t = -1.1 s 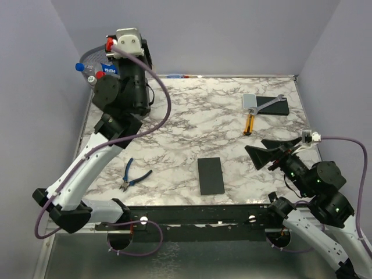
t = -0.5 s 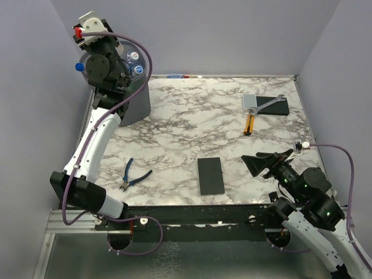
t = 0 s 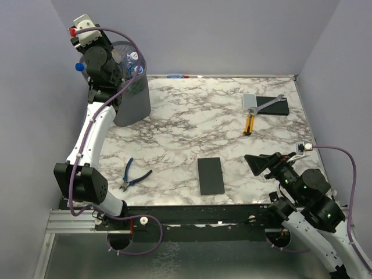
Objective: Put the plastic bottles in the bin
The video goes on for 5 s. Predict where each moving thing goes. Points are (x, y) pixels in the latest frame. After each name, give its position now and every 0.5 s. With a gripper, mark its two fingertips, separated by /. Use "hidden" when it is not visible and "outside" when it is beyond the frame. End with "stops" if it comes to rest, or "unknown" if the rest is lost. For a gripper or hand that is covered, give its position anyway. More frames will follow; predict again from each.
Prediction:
green-capped tea bottle: (108, 53) hidden hidden hidden hidden hidden hidden (110, 67) (111, 67) (111, 67) hidden
robot's left gripper: (81, 34)/(91, 28) (99, 31)/(108, 27) (89, 41)/(98, 36) (97, 47)/(106, 42) (93, 41)/(102, 36) (94, 42)/(102, 37) (97, 52)/(114, 43) (80, 33)/(99, 16) (58, 70)/(67, 52) (80, 66)/(82, 62) (91, 69)/(92, 66)

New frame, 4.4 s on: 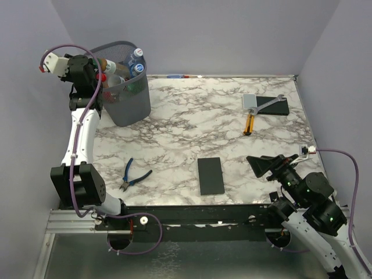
robot's left gripper: (76, 66)/(79, 59) (88, 70)/(90, 67) (106, 57)/(117, 47) (147, 99)/(172, 98) (148, 128)/(171, 128) (141, 145)/(163, 145) (136, 146)/(158, 149) (123, 143)/(144, 143) (116, 135)/(136, 133) (119, 130)/(138, 128) (118, 129)/(137, 127)
robot's right gripper: (248, 156)/(261, 155) (248, 156)/(261, 155) (247, 155)/(261, 155) (244, 142)/(262, 143) (252, 124)/(270, 133) (263, 128)/(284, 137) (266, 131)/(285, 140) (264, 128)/(284, 134) (261, 132)/(281, 135) (261, 126)/(281, 129) (260, 126)/(279, 128)

